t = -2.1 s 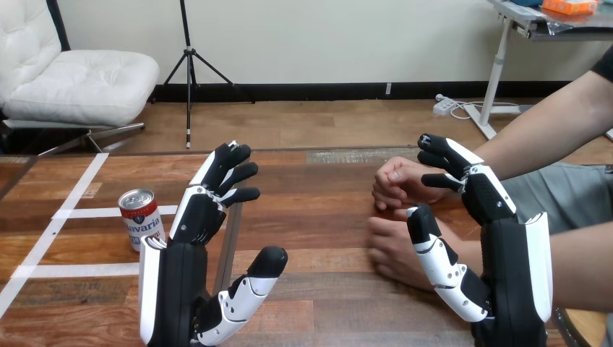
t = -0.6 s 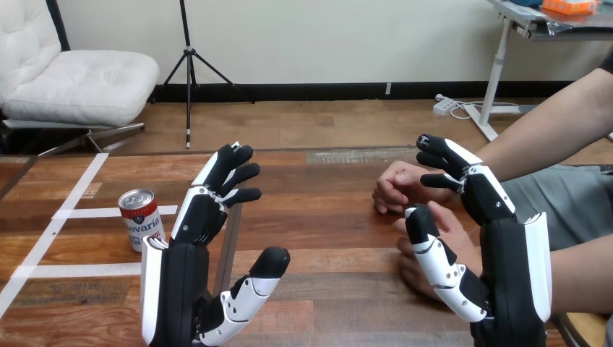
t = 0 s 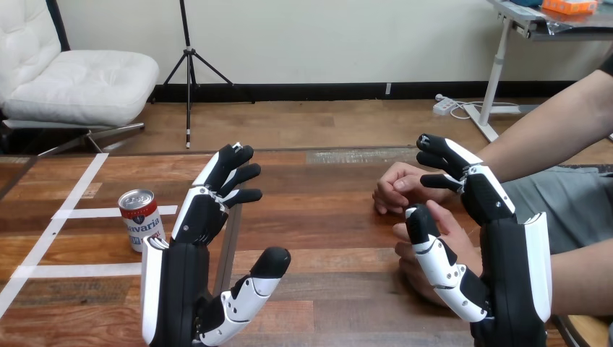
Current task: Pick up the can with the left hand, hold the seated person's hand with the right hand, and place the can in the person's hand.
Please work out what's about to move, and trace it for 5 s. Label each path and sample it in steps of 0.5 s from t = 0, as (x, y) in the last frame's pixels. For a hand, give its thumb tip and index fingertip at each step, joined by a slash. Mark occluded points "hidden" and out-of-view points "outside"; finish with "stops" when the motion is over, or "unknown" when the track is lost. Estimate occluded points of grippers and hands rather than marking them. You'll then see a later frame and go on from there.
left robot hand: (283, 251)/(250, 150) (276, 248)/(236, 147) (256, 236)/(188, 139) (208, 208)/(94, 127) (183, 194)/(57, 123) (179, 188)/(53, 119) (181, 187)/(65, 120) (184, 192)/(85, 131) (189, 196)/(105, 142) (193, 202)/(121, 150) (193, 209)/(122, 159)
human hand (nearer the camera) on the left: (428, 201)/(394, 228) (421, 213)/(389, 235) (420, 215)/(390, 236) (420, 216)/(392, 237) (420, 217)/(393, 237) (420, 217)/(393, 237) (412, 217)/(389, 238) (393, 219)/(379, 242) (380, 219)/(371, 241) (381, 218)/(373, 233) (385, 217)/(376, 231)
human hand (farther from the camera) on the right: (395, 185)/(396, 204) (396, 187)/(395, 204) (396, 194)/(394, 206) (397, 198)/(394, 208) (397, 200)/(393, 208) (396, 200)/(392, 208) (391, 201)/(388, 206) (383, 204)/(381, 202) (380, 206)/(378, 201) stops

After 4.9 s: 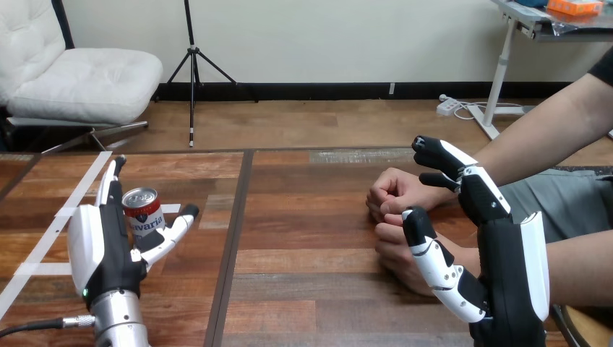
left robot hand: (193, 207)/(123, 157) (191, 216)/(120, 169) (183, 215)/(110, 169) (177, 207)/(99, 163) (176, 205)/(96, 165) (176, 206)/(96, 168) (176, 206)/(96, 171) (180, 206)/(108, 173) (185, 204)/(119, 172) (188, 201)/(121, 170) (187, 204)/(121, 175)

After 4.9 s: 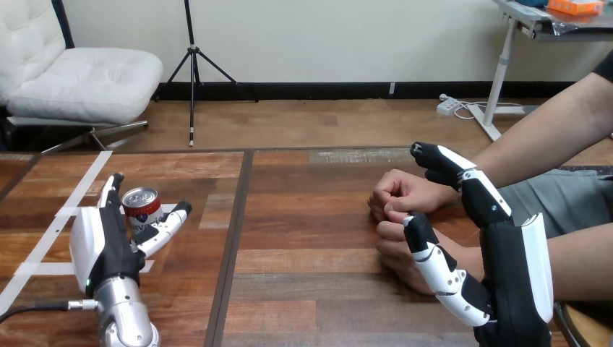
red and white drink can: (145, 220) (145, 220) (145, 220) (145, 220) (145, 220) (145, 220) (146, 220) (148, 220) (155, 223) (166, 227) (170, 229)
left robot hand: (187, 203)/(121, 174) (186, 206)/(121, 178) (186, 210)/(121, 181) (186, 211)/(123, 183) (187, 210)/(127, 183) (188, 210)/(131, 184) (188, 211)/(133, 184) (186, 211)/(134, 185) (187, 215)/(141, 188) (191, 221)/(151, 194) (193, 223)/(156, 197)

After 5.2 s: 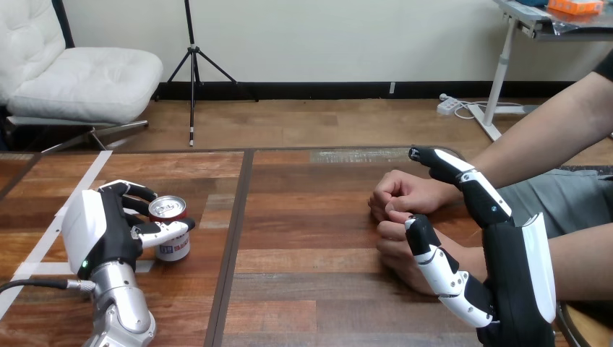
red and white drink can: (170, 228) (168, 227) (179, 219) (191, 210) (211, 210) (224, 211) (236, 207) (245, 196) (249, 189) (251, 194) (253, 194)
left robot hand: (193, 223)/(156, 197) (191, 222)/(153, 195) (201, 215)/(162, 186) (212, 207)/(171, 178) (230, 209)/(191, 177) (243, 212)/(204, 177) (256, 210)/(214, 173) (266, 203)/(221, 160) (270, 198)/(225, 152) (273, 203)/(228, 157) (274, 203)/(229, 157)
right robot hand: (413, 219)/(411, 152) (413, 219)/(410, 153) (413, 219)/(410, 153) (413, 219)/(411, 153) (413, 219)/(411, 154) (413, 220)/(411, 154) (411, 220)/(412, 153) (396, 231)/(405, 157) (384, 261)/(404, 173) (410, 284)/(428, 185) (437, 288)/(447, 187)

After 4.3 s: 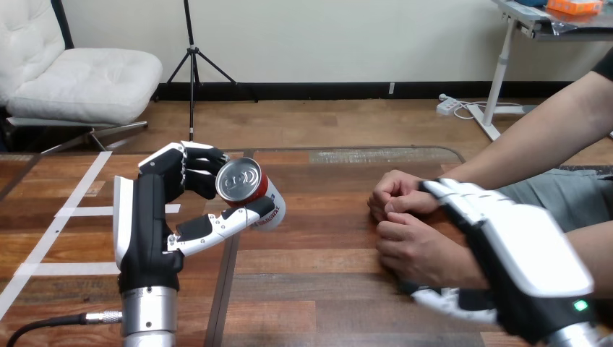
right robot hand: (399, 283)/(420, 184) (426, 287)/(439, 186) (452, 291)/(458, 188) (471, 293)/(470, 189) (473, 298)/(466, 200) (473, 310)/(461, 221) (472, 313)/(459, 233) (469, 314)/(455, 241) (471, 311)/(454, 243) (479, 306)/(456, 245) (486, 303)/(464, 241)

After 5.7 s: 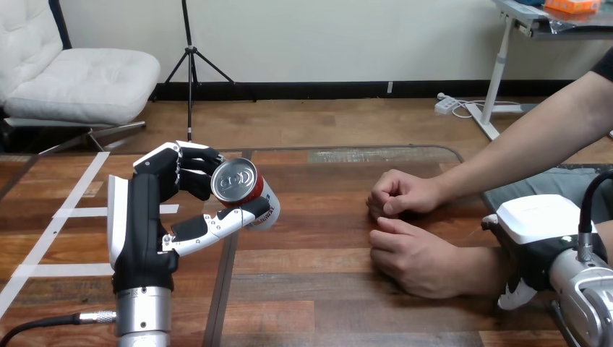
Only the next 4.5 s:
right robot hand: (498, 302)/(484, 227) (498, 303)/(485, 229) (497, 306)/(483, 236) (489, 314)/(475, 243) (479, 318)/(464, 246) (473, 318)/(459, 247) (474, 311)/(458, 245) (477, 303)/(461, 244) (478, 298)/(465, 242) (478, 297)/(466, 242)

